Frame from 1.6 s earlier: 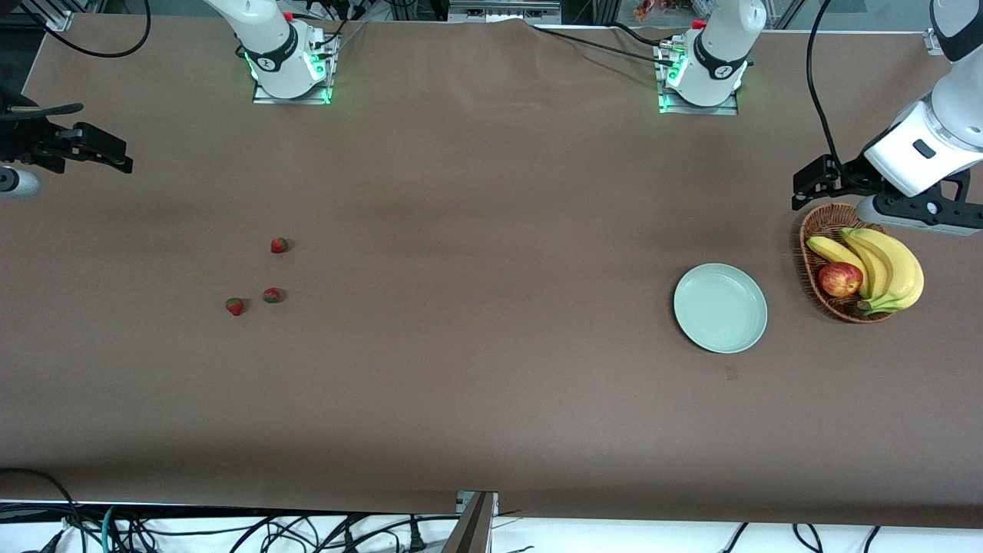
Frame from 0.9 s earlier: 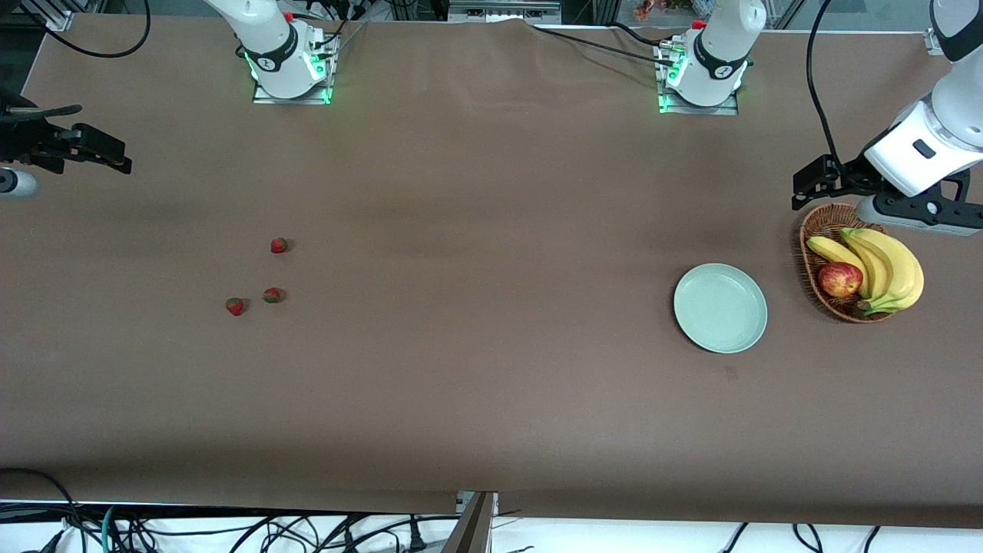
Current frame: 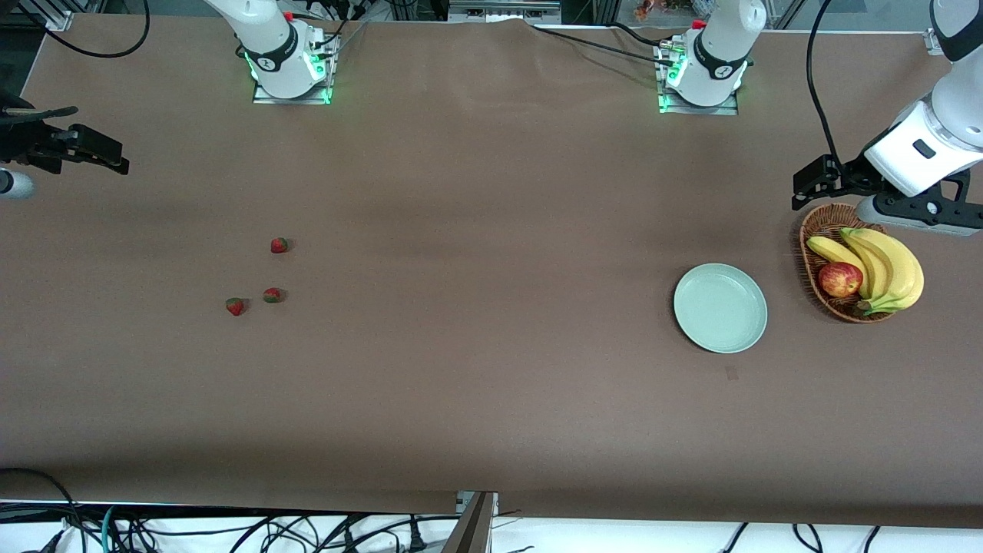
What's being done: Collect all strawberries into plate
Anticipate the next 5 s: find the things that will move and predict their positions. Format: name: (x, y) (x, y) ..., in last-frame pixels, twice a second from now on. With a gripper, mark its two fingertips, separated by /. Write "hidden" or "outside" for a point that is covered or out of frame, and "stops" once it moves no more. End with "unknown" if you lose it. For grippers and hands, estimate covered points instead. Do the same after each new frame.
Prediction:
robot's right gripper: (62, 168)/(124, 169) (74, 181)/(134, 182) (126, 233)/(179, 233) (200, 287)/(245, 285) (231, 297)/(272, 294) (242, 297)/(282, 294) (249, 298)/(288, 295) (265, 298)/(278, 297) (284, 306)/(298, 305) (388, 298)/(401, 301) (493, 270)/(505, 275)

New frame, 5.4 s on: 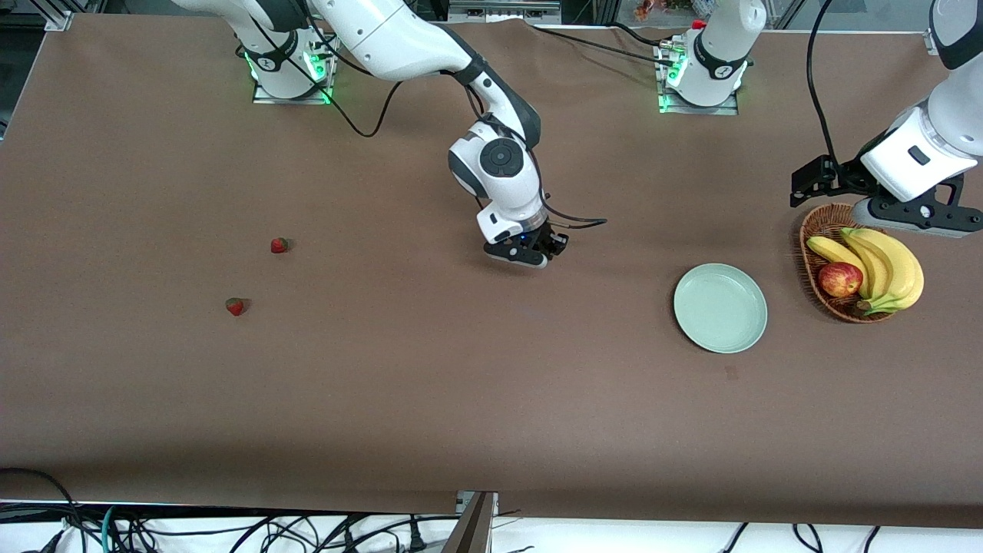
red strawberry: (235, 306) (235, 306) (235, 306) (235, 306) hidden (235, 306) hidden (235, 306) (235, 311) (285, 317) (379, 310)
robot's left gripper: (793, 202)/(852, 211) (796, 202)/(855, 210) (777, 214)/(831, 223) (658, 263)/(699, 274) (572, 262)/(612, 272) (541, 254)/(581, 251) (537, 253)/(573, 245) (545, 250)/(559, 246) (599, 269)/(613, 267) (688, 290)/(703, 294) (703, 289)/(733, 302)
robot's right gripper: (537, 254)/(549, 257) (540, 253)/(563, 258) (483, 288)/(523, 294) (399, 316)/(442, 318) (304, 337)/(345, 339) (213, 324)/(253, 321) (202, 309)/(242, 304) (213, 303)/(249, 298) (227, 301)/(240, 300) (273, 314)/(286, 312) (373, 298)/(386, 300)

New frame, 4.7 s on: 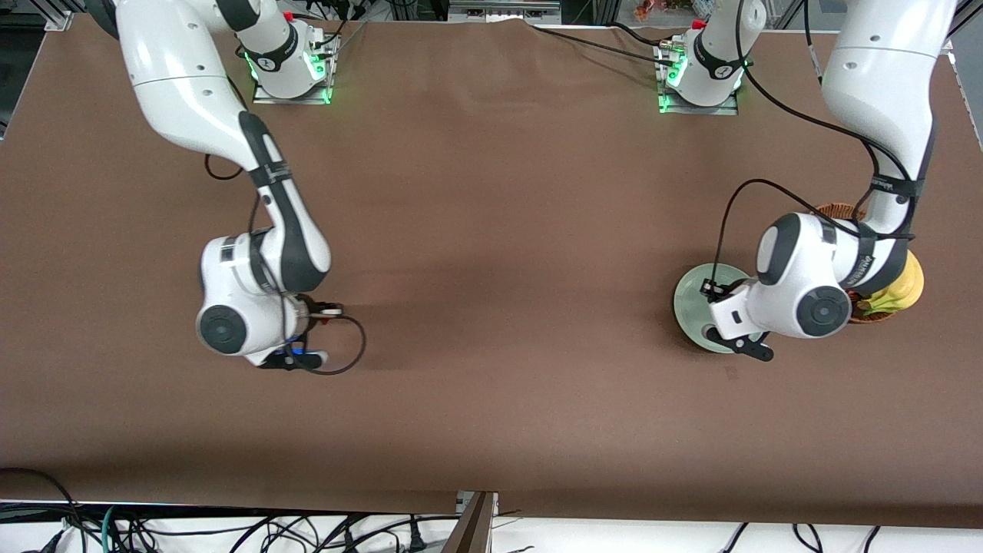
red strawberry: (323, 318) (422, 304) (511, 283) (536, 267) (539, 275) (539, 275) hidden hidden hidden hidden hidden
red strawberry: hidden (278, 246) (278, 246) (278, 246) (278, 246) hidden (278, 246) (278, 246) hidden hidden (290, 267)
robot's left gripper: (709, 292)/(725, 298) (696, 288)/(732, 304) (670, 283)/(707, 301) (638, 275)/(679, 285) (623, 271)/(663, 275) (545, 271)/(583, 260) (522, 274)/(555, 258) (525, 275)/(551, 262) (531, 273)/(542, 267) (543, 278)/(555, 272) (627, 292)/(641, 290)
robot's right gripper: (319, 308)/(332, 308) (419, 295)/(432, 298) (510, 276)/(522, 278) (533, 262)/(548, 265) (459, 296)/(498, 305) (320, 307)/(362, 312) (243, 280)/(283, 284) (252, 250)/(290, 255) (259, 235)/(294, 239) (271, 238)/(284, 239) (274, 261)/(287, 263)

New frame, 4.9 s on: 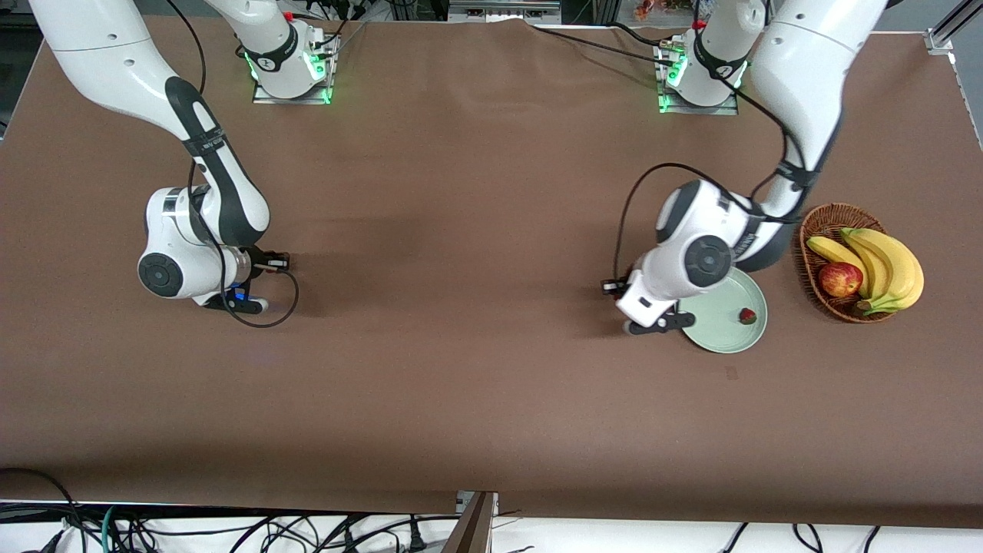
red strawberry: (278, 266) (363, 278) (447, 290) (515, 287) (542, 283) (544, 290) (544, 290) hidden hidden hidden hidden
robot's left gripper: (615, 290)/(629, 288) (679, 293)/(693, 296) (691, 292)/(716, 298) (669, 287)/(708, 298) (636, 281)/(676, 290) (616, 279)/(655, 283) (553, 288)/(592, 285) (532, 286)/(570, 289) (524, 281)/(561, 285) (531, 287)/(551, 289) (542, 292)/(556, 293)
robot's right gripper: (271, 256)/(284, 258) (334, 277)/(347, 280) (441, 291)/(452, 296) (525, 282)/(536, 287) (542, 270)/(563, 279) (479, 288)/(518, 300) (343, 291)/(389, 293) (214, 277)/(265, 270) (96, 217)/(157, 211) (86, 193)/(148, 188) (65, 174)/(131, 170)

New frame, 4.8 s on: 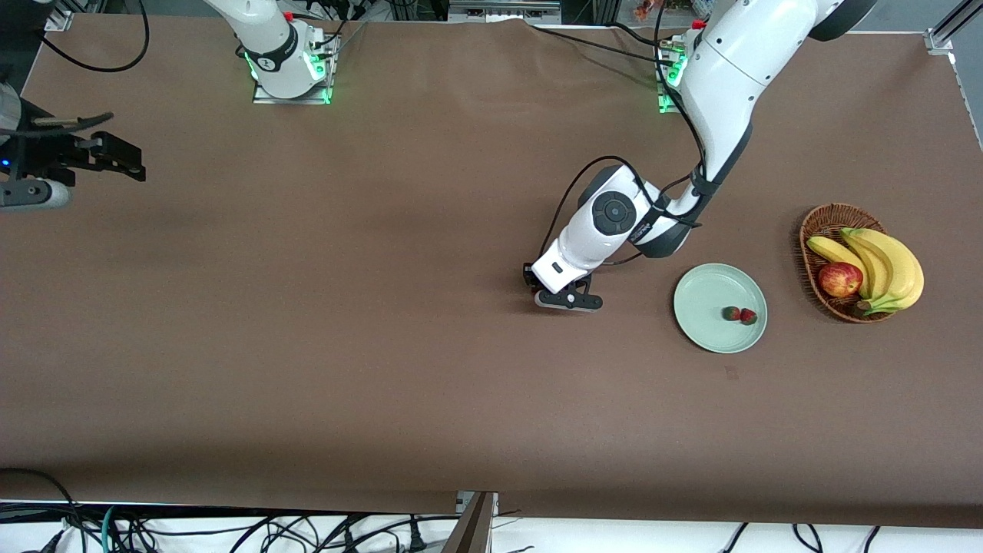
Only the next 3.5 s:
red strawberry: hidden hidden hidden (708, 310) (698, 310) (688, 310) stops
robot's left gripper: (535, 288)/(548, 290) (586, 301)/(600, 304) (670, 290)/(684, 295) (696, 295)/(723, 310) (695, 295)/(733, 316) (735, 260)/(782, 282) (791, 218)/(852, 237) (797, 210)/(859, 219)
robot's right gripper: (75, 180)/(140, 176) (57, 174)/(124, 170) stops

